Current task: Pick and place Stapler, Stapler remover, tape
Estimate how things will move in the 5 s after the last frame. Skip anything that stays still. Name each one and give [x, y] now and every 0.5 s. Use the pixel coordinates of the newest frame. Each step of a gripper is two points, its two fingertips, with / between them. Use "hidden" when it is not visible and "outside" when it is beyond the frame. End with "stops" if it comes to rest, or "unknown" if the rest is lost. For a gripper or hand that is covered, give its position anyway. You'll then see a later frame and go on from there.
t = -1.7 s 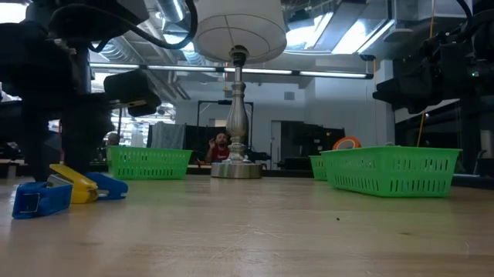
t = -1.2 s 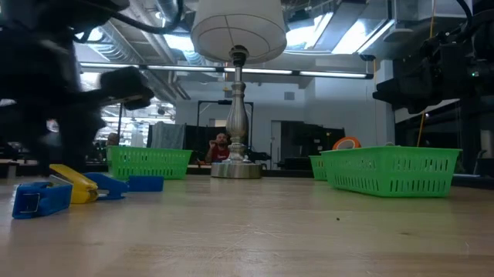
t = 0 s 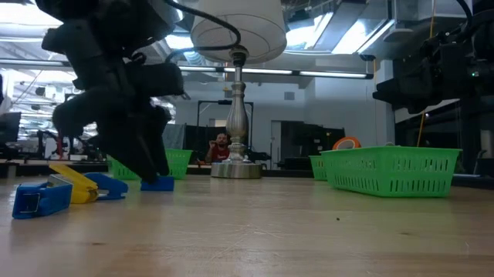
small blue stapler: [157, 184] [158, 168] [158, 152] [158, 136] [150, 109] [151, 125] hidden hidden hidden hidden hidden
left gripper: [152, 184]/[165, 175] [152, 170]/[163, 163] [152, 156]/[160, 151] [152, 142]/[157, 138] [146, 112]/[151, 110] [147, 129]/[152, 127] [156, 127]/[160, 125] [176, 105]/[181, 107] [184, 83]/[188, 79] [202, 110]/[207, 105] [168, 101]/[189, 100]

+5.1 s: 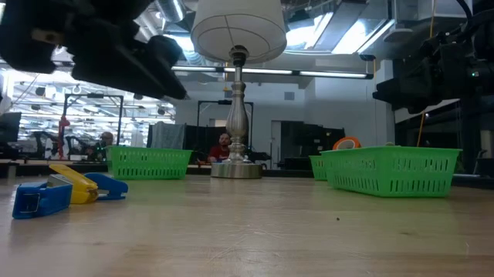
yellow stapler: [75, 185] [75, 185] [75, 185] [75, 185] [75, 185] [75, 185] [78, 185] [92, 182] [103, 179] stops
left gripper: [161, 99]/[185, 99] [118, 95]/[151, 99] [106, 114]/[140, 116] [82, 132]/[119, 132] [65, 145]/[103, 144] [73, 142]/[110, 142] [81, 144]/[118, 142] [79, 156]/[119, 153] [73, 171]/[117, 163] [82, 179]/[111, 171] [94, 187]/[119, 178]

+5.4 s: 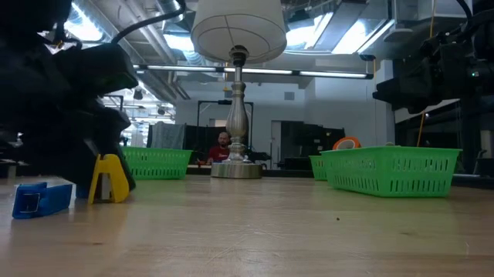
small blue stapler: [98, 186] hidden [144, 141] [157, 112] hidden hidden hidden hidden hidden hidden hidden
left gripper: [107, 194]/[133, 189] [120, 187]/[138, 182] [156, 149]/[162, 146] [164, 119]/[169, 116] [167, 126]/[173, 123] [171, 134]/[176, 129] [163, 118]/[170, 115] [107, 100]/[140, 102] [71, 105]/[126, 109] [89, 153]/[137, 150] [78, 178]/[127, 174]

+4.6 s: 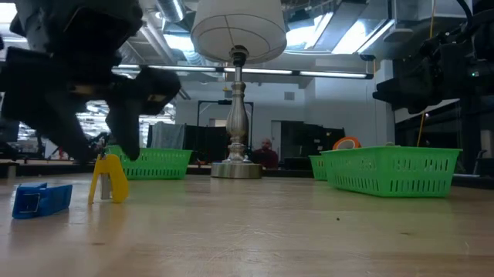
yellow stapler: [109, 179] [109, 179] [103, 178] [110, 170] [155, 138] [151, 110] [151, 125] hidden hidden hidden hidden
blue stapler: [42, 200] [42, 200] [32, 202] stops
left gripper: [86, 165]/[134, 161] [76, 182]/[125, 177] [86, 208]/[135, 198] [107, 197]/[132, 193] [164, 155]/[174, 150] [161, 120]/[165, 118] [159, 133]/[163, 131] [162, 134]/[166, 131] [185, 104]/[190, 101] [168, 75]/[174, 72] [57, 97]/[115, 98]

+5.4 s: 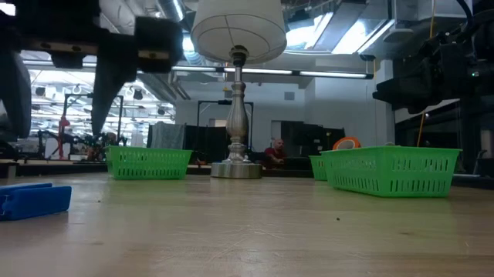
blue stapler: [32, 202] [32, 202] [33, 200] [34, 199] [36, 198] [132, 110] [179, 80] [164, 114] hidden hidden hidden
left gripper: [23, 138]/[96, 137] [0, 160]/[85, 163] [6, 175]/[74, 178] [12, 191]/[63, 193] [19, 206]/[52, 209] [124, 120]/[141, 117] [177, 89]/[184, 84] [161, 120]/[168, 116] [160, 121]/[169, 117] [158, 118]/[167, 114] [148, 102]/[155, 98]

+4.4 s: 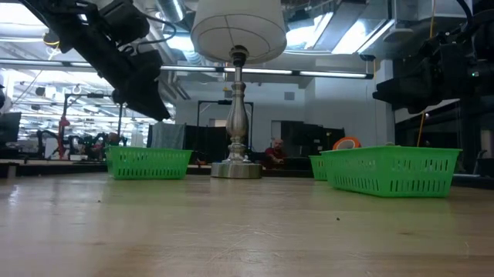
left gripper: [160, 122]/[170, 118] [150, 106]/[158, 101] [140, 90]/[145, 85] [131, 77]/[136, 72] [123, 68]/[130, 62] stops

